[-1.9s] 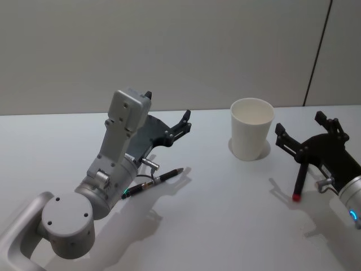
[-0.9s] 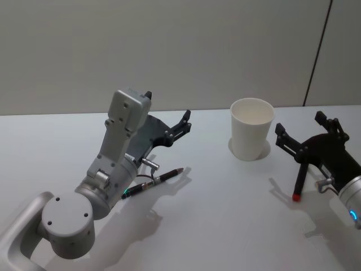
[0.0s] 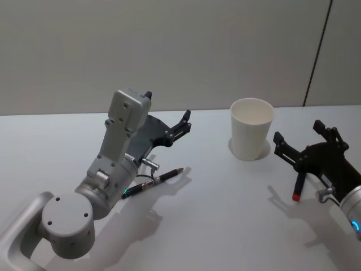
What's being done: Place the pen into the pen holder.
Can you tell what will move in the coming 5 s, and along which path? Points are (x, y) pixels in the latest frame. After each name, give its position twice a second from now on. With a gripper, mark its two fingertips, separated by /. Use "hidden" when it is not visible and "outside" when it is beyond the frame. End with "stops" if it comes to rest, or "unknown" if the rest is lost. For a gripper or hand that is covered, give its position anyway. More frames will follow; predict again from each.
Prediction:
robot's right gripper: (276, 134)/(314, 122) (284, 131)/(323, 124) (291, 127)/(330, 125) (284, 135)/(323, 132) (280, 149)/(318, 146) (283, 160)/(320, 159) (282, 167)/(319, 166) (280, 167)/(317, 166) (285, 165)/(318, 165) (294, 165)/(311, 165) (299, 166)/(306, 166)

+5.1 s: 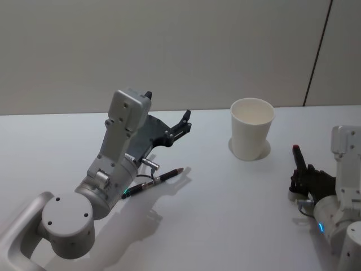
black marker with red ends: (303, 172) (302, 167) (301, 141) (296, 110) (285, 84) (269, 75) (254, 72) (246, 71) (241, 70) (240, 89) (241, 121)
robot's right gripper: (299, 166)/(306, 166) (299, 160)/(305, 160) (298, 138)/(305, 137) (294, 107)/(301, 106) (283, 82)/(290, 79) (265, 77)/(272, 73) (250, 72)/(257, 69) (242, 71)/(249, 67) (237, 70)/(243, 66) (232, 71)/(243, 63) (223, 75)/(250, 57)

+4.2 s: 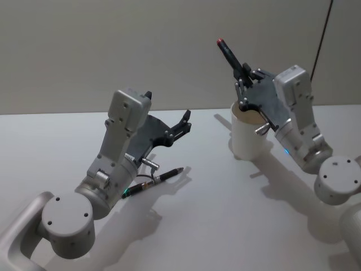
black marker with red ends: (239, 69) (240, 102) (241, 121) stops
robot's left gripper: (150, 95)/(186, 114) (150, 95)/(186, 114) (150, 95)/(186, 114) (150, 95)/(186, 114) (150, 95)/(186, 114) (150, 95)/(186, 114) (150, 95)/(186, 114) (150, 95)/(186, 114) (150, 95)/(186, 114) (151, 99)/(186, 118) (143, 110)/(177, 131)
robot's right gripper: (236, 70)/(242, 66) (228, 72)/(245, 60) (221, 77)/(252, 56) (221, 79)/(254, 56) (226, 84)/(260, 59) (242, 89)/(279, 68) (264, 103)/(303, 86) (276, 122)/(315, 109) (278, 125)/(316, 113) stops

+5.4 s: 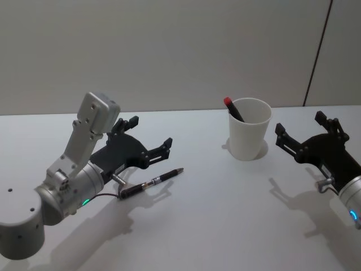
robot's left gripper: (137, 121)/(168, 143) (135, 133)/(163, 157) (135, 148)/(159, 173) (132, 160)/(155, 184) (130, 168)/(152, 191) (130, 171)/(151, 194) (133, 175)/(150, 193) (134, 177)/(148, 192) (137, 181)/(146, 191) (139, 184)/(143, 189) (139, 184)/(143, 188)

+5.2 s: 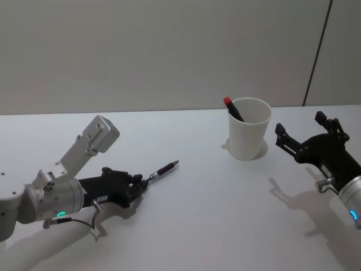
black pen with silver tip: (149, 180) (152, 150) (157, 127) (172, 120) (191, 122) (203, 123) (215, 123) (220, 124) stops
robot's left gripper: (139, 181)/(143, 185) (141, 154)/(145, 158) (146, 129)/(151, 133) (162, 124)/(167, 128) (187, 128)/(191, 133) (201, 128)/(206, 134) (206, 128)/(211, 134) stops
robot's right gripper: (277, 125)/(316, 113) (277, 125)/(316, 113) (277, 125)/(316, 113) (277, 125)/(316, 113) (277, 125)/(316, 113) (277, 125)/(316, 113) (276, 126)/(313, 114) (271, 135)/(305, 125) (256, 138)/(284, 132) (245, 127)/(268, 128) (246, 113)/(268, 119)

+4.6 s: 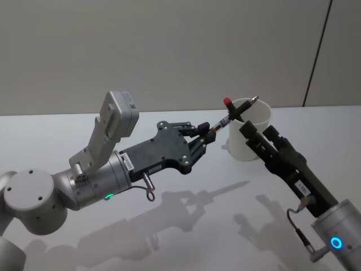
robot's left gripper: (208, 128)/(212, 134) (208, 128)/(212, 134) (208, 128)/(212, 134) (208, 128)/(212, 134) (208, 128)/(212, 134) (208, 128)/(212, 134) (208, 128)/(212, 134) (208, 128)/(212, 134) (208, 129)/(212, 134) (207, 126)/(214, 136) (203, 118)/(221, 144)
robot's right gripper: (246, 123)/(268, 126) (246, 111)/(267, 118) (239, 105)/(260, 111) (230, 104)/(250, 111) (223, 103)/(243, 108) (221, 103)/(240, 108) (220, 101)/(238, 105) (222, 100)/(233, 103) (227, 103)/(230, 103) stops

